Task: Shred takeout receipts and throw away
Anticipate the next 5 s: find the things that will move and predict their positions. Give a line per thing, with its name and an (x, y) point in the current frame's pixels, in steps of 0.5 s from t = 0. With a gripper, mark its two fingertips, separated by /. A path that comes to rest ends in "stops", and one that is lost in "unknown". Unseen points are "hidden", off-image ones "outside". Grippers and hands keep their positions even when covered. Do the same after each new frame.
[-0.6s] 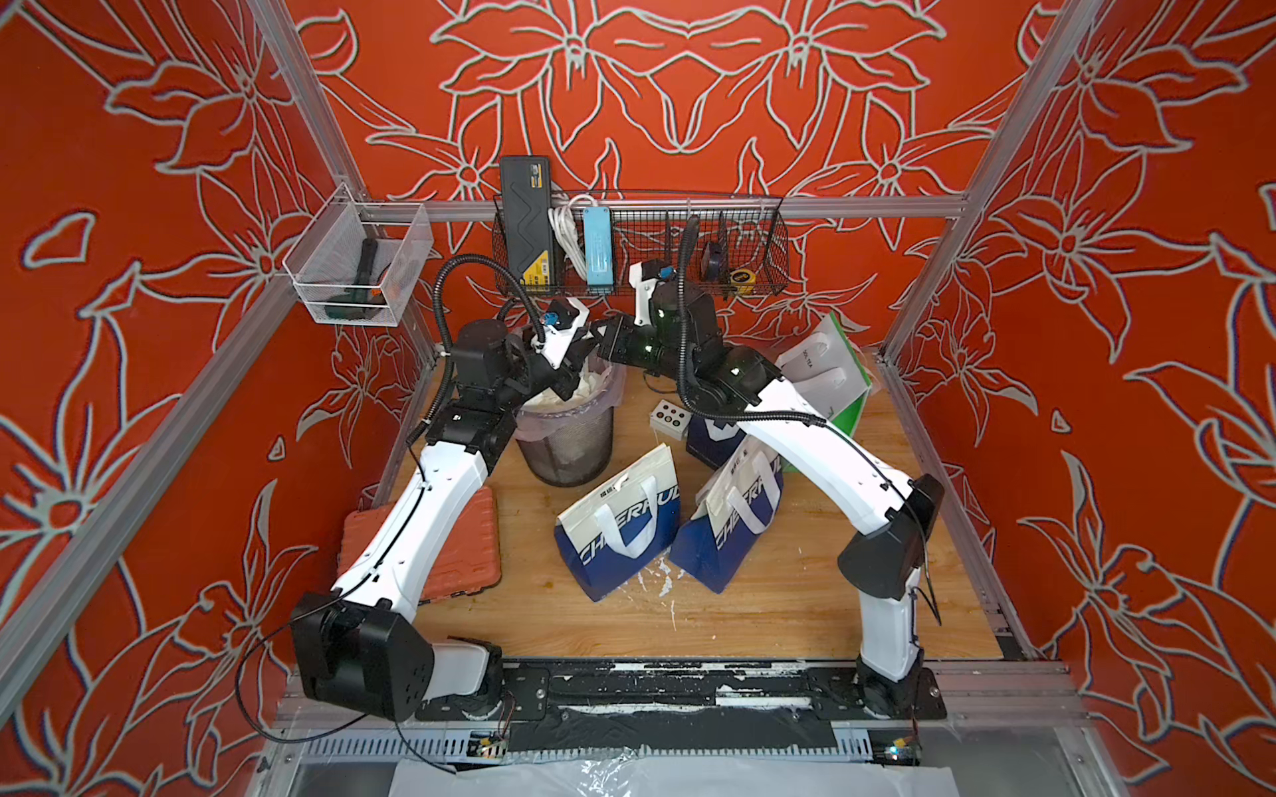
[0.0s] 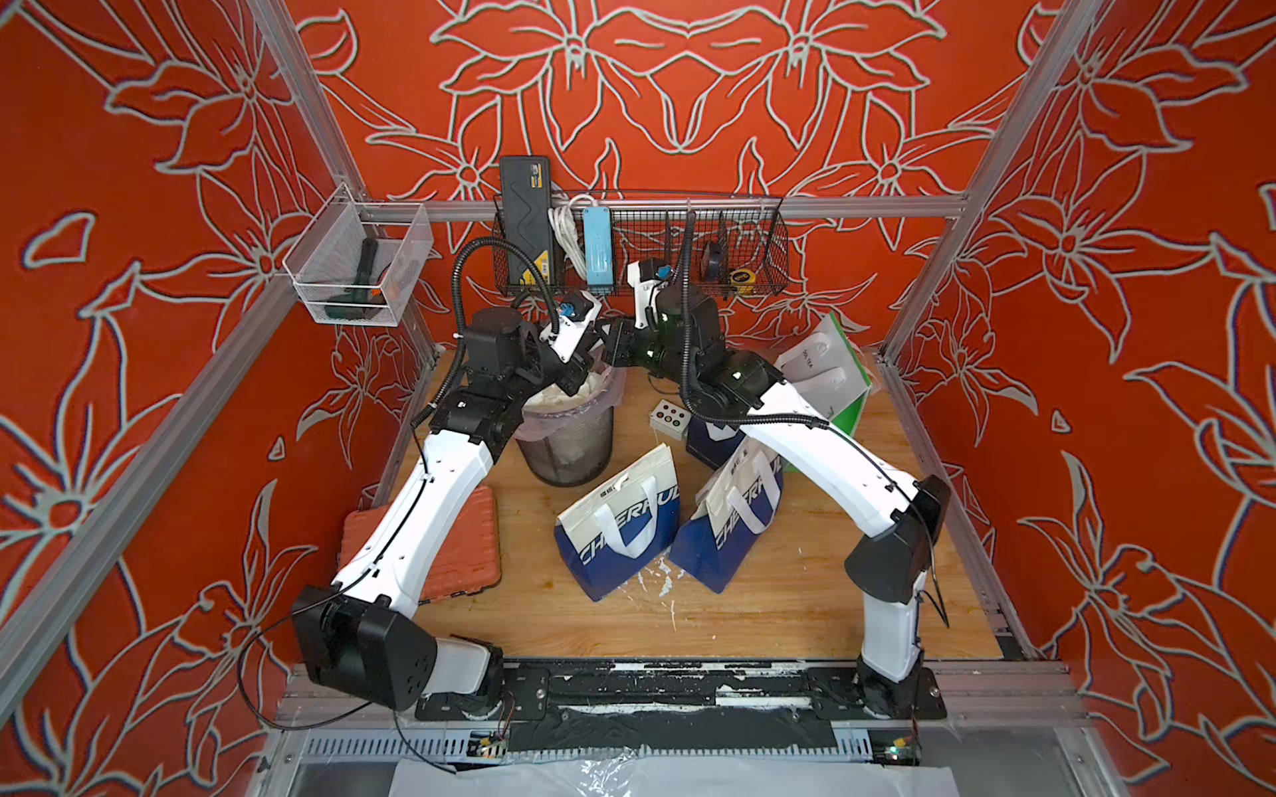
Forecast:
robot's left gripper: (593, 333)/(594, 333) (545, 317)/(546, 317) (556, 320)/(557, 320) (561, 328)/(572, 331) (554, 334)/(573, 339) (554, 346)/(572, 352) (532, 337)/(554, 342) (552, 327)/(571, 336) (558, 334)/(578, 342) (545, 340)/(568, 345) (534, 348)/(558, 355)
robot's right gripper: (595, 326)/(596, 326) (604, 347)/(605, 347) (582, 353)/(592, 346) (559, 354)/(573, 337) (558, 352)/(572, 330) (564, 364)/(573, 336) (567, 363)/(574, 333) (564, 376)/(571, 341) (559, 376)/(566, 341) (565, 376)/(573, 342) (565, 340)/(578, 310)

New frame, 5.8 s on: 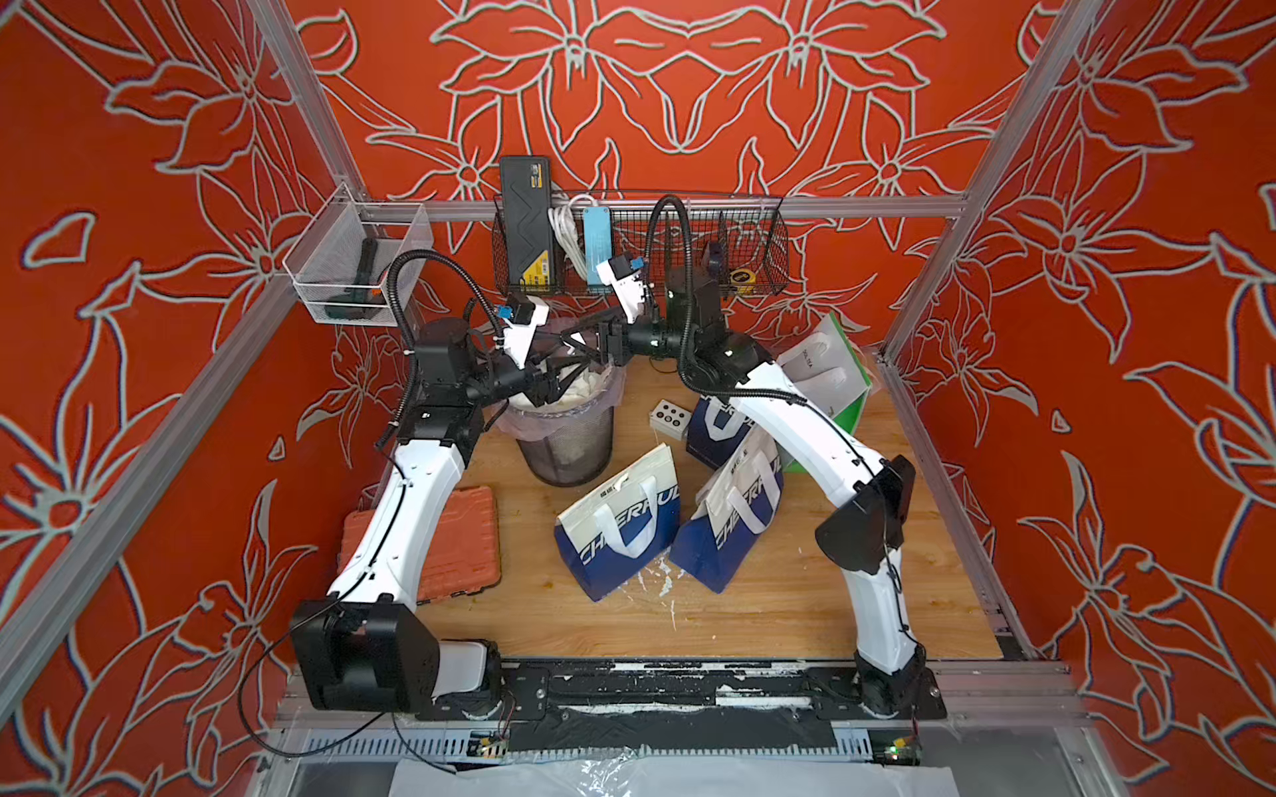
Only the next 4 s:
robot's left gripper: (567, 340)/(588, 360) (573, 343)/(576, 345) (555, 340)/(557, 340) (553, 357)/(582, 373) (523, 333)/(562, 349) (412, 380)/(468, 366) (404, 441)/(454, 415) (429, 483)/(476, 460) unknown
robot's right gripper: (562, 335)/(579, 324) (566, 337)/(583, 328) (576, 351)/(595, 340) (592, 342)/(614, 326) (594, 355)/(619, 331) (778, 331)/(824, 315) (907, 412)/(963, 425) (865, 469)/(918, 486) unknown

